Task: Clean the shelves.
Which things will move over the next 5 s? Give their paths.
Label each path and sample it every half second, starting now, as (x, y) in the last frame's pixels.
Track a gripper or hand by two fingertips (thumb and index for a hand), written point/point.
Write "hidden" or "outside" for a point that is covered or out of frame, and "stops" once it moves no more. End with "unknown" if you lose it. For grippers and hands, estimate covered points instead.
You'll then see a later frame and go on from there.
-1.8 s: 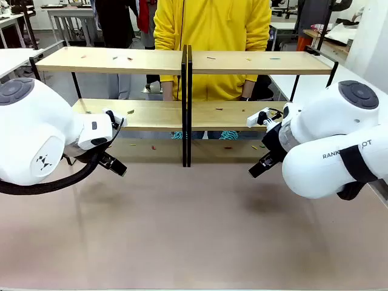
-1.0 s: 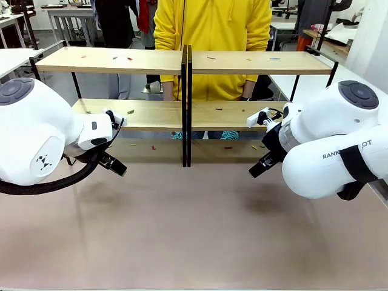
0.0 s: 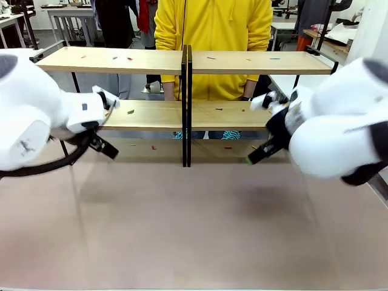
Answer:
turquoise microfiber duster: (179, 133) (180, 133) (180, 133) (189, 114) (212, 63) (206, 18) (188, 1) hidden (175, 1) (165, 2) (154, 6)
hand on the left: (178, 122)/(174, 130) (178, 122)/(174, 130) (178, 121)/(174, 129) (185, 105)/(182, 114) (198, 55)/(203, 66) (192, 15)/(193, 21) (181, 0)/(173, 0) outside (164, 0)/(178, 2) (162, 7)/(179, 8) (162, 16)/(179, 16)
robot's left gripper: (116, 155)/(94, 140) (105, 112)/(71, 96) (102, 91)/(71, 82) (82, 94)/(50, 83) (78, 89)/(44, 78) (99, 56)/(58, 47) (112, 47)/(71, 37) (121, 53)/(82, 43) (126, 52)/(87, 42) stops
robot's right gripper: (271, 148)/(249, 159) (319, 101)/(287, 107) (306, 108)/(276, 106) (303, 87)/(266, 84) (309, 74)/(272, 71) (303, 62)/(266, 59) (302, 57)/(265, 54) (304, 58)/(267, 55) (304, 59)/(267, 56) (303, 59)/(266, 56) (292, 47)/(253, 48)

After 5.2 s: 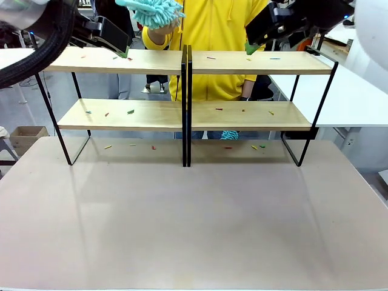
turquoise microfiber duster: (152, 9) (153, 17) (153, 21) (153, 21) (153, 21) (153, 21) (152, 22) (149, 23) stops
hand on the left: (162, 19)/(179, 19) (163, 25)/(180, 22) (164, 28)/(180, 23) stops
robot's left gripper: (128, 54)/(89, 42) (128, 54)/(89, 42) (128, 54)/(89, 42) (128, 54)/(89, 42) (117, 11)/(98, 23) outside (83, 1)/(79, 38) outside/(113, 37) (137, 16)/(132, 52) (142, 32)/(141, 43) (143, 33)/(141, 43)

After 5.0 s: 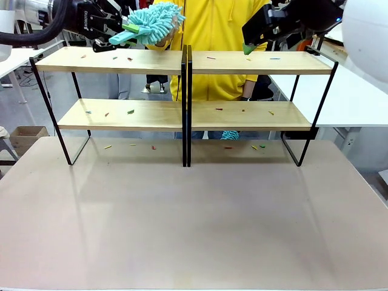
turquoise microfiber duster: (148, 24) (149, 19) hidden hidden hidden hidden hidden hidden (89, 5) (81, 1) (94, 0)
turquoise microfiber duster: (231, 134) (237, 134) (243, 133) (245, 136) (251, 136) (235, 133) (218, 117) (215, 85) (204, 76) (216, 87) (247, 88)
hand on the left: (163, 28)/(176, 19) (176, 35)/(184, 35) (186, 120)/(183, 127) (174, 132)/(171, 138) (175, 135)/(171, 142) (179, 128)/(176, 135) (190, 108)/(187, 115) (197, 75)/(195, 81) (204, 56)/(200, 64) (220, 60)/(215, 68) (246, 60)/(242, 69)
hand on the right: (236, 122)/(239, 129) (242, 122)/(246, 130) (248, 123)/(251, 130) (244, 132)/(248, 138) (242, 135)/(247, 142) (237, 129)/(242, 135) (234, 119)/(237, 126) (256, 122)/(257, 131) (252, 122)/(254, 129) (256, 122)/(258, 129) (256, 122)/(259, 129)
robot's left gripper: (143, 33)/(141, 43) (140, 30)/(140, 34) outside outside outside outside outside outside outside outside outside

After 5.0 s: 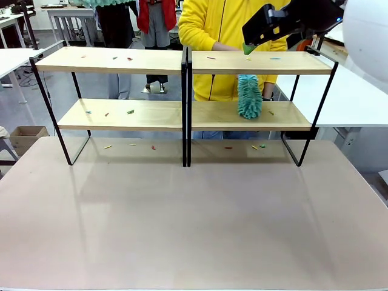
turquoise microfiber duster: (94, 0) (142, 1) (166, 8) (179, 21) (193, 35) (207, 46) (222, 49) (236, 52) (227, 56) (227, 47) hidden
turquoise microfiber duster: (247, 88) (270, 90) (283, 92) (287, 93) (244, 114) hidden hidden hidden hidden (213, 109) (208, 63)
small pink scrap: (211, 58) (211, 58) (211, 58) (211, 58) (211, 58) hidden hidden hidden hidden (267, 195) (267, 196)
small yellow scrap: (249, 59) (249, 59) (249, 59) (249, 59) (249, 59) (249, 59) (249, 59) hidden (275, 182) stops
small blue scrap: (275, 59) (275, 59) (275, 59) (275, 59) (275, 59) (275, 59) (275, 59) (277, 81) (288, 194) (290, 221) (290, 221)
small yellow scrap: (271, 113) hidden hidden (318, 152) stops
hand on the left: (246, 60)/(242, 69) (267, 62)/(264, 70) (274, 67)/(271, 79) (269, 72)/(266, 81) (217, 96)/(215, 105) (188, 122)/(185, 130) (177, 133)/(174, 139) (174, 135)/(171, 142) (175, 134)/(171, 140) (178, 108)/(175, 115) (175, 57)/(174, 66)
hand on the right: (256, 122)/(259, 129) (257, 122)/(259, 129) (258, 122)/(260, 129) (258, 122)/(261, 129) (259, 125)/(259, 133) (253, 131)/(255, 138) (247, 134)/(250, 140) (246, 135)/(249, 141) (248, 134)/(251, 140) (243, 130)/(242, 137) (243, 126)/(243, 132)
robot's left gripper: outside outside outside/(159, 4) (185, 27)/(181, 32) (197, 48)/(193, 51) (207, 63)/(202, 65) (218, 61)/(214, 63) (230, 64)/(226, 66) (179, 52)/(178, 57) (167, 31)/(166, 36) outside

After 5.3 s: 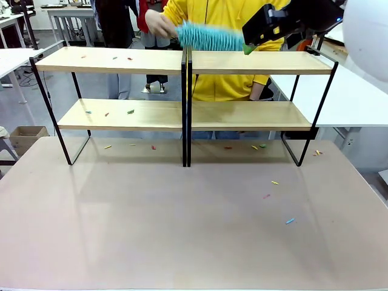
turquoise microfiber duster: (205, 35) (169, 24) (149, 35) (113, 29) (78, 27) (50, 40) (85, 30) (134, 35) (173, 133) (171, 128) (170, 122)
small orange scrap: (84, 56) (84, 56) (84, 56) (84, 56) (81, 57) hidden hidden (69, 205) stops
small green scrap: (115, 58) (115, 58) (115, 58) (110, 58) (91, 58) hidden hidden (62, 207) stops
small red scrap: (130, 59) (130, 59) (130, 59) (117, 58) (97, 58) hidden hidden (80, 190) stops
hand on the left: (174, 27)/(173, 36) (159, 11)/(155, 30) (147, 12)/(136, 22) (107, 6)/(96, 12) (63, 3)/(53, 10) (32, 7)/(23, 16) (61, 12)/(55, 22) (107, 35)/(104, 45) (166, 126)/(167, 136) (162, 113)/(162, 123) (159, 100)/(158, 110)
hand on the right: (243, 123)/(244, 130) (238, 126)/(238, 132) (234, 128)/(233, 134) (230, 130)/(229, 136) (227, 131)/(226, 137) (227, 129)/(227, 135) (225, 129)/(224, 135) (224, 130)/(223, 135) (229, 132)/(229, 137) (228, 131)/(227, 136) (227, 130)/(226, 135)

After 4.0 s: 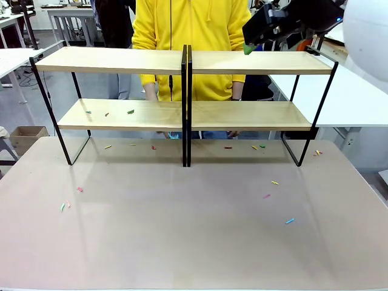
turquoise microfiber duster: hidden hidden hidden (25, 130) (47, 125) (61, 120) (41, 117) (24, 112) (39, 118) (68, 118) (98, 116)
turquoise microfiber duster: (173, 133) (171, 128) (170, 122) (168, 116) (170, 124) (168, 130) (149, 128) (123, 127) (103, 128) (96, 130) (98, 129)
hand on the left: (166, 126)/(167, 136) (162, 113)/(162, 123) (159, 100)/(158, 110) (155, 87)/(153, 97) (163, 92)/(159, 99) (167, 97)/(162, 101) (154, 97)/(148, 100) (138, 96)/(132, 98) (126, 95)/(120, 96) (131, 97)/(124, 100) (140, 100)/(133, 103)
hand on the right: (229, 132)/(229, 137) (228, 131)/(227, 136) (227, 130)/(226, 135) (226, 129)/(224, 134) (228, 125)/(227, 131) (229, 122)/(229, 129) (227, 122)/(227, 129) (225, 122)/(226, 129) (225, 122)/(226, 129) (227, 122)/(227, 129) (229, 122)/(230, 129)
robot's left gripper: outside outside outside outside outside (13, 131)/(12, 133) outside outside outside (40, 139)/(37, 139) (77, 135)/(75, 135)

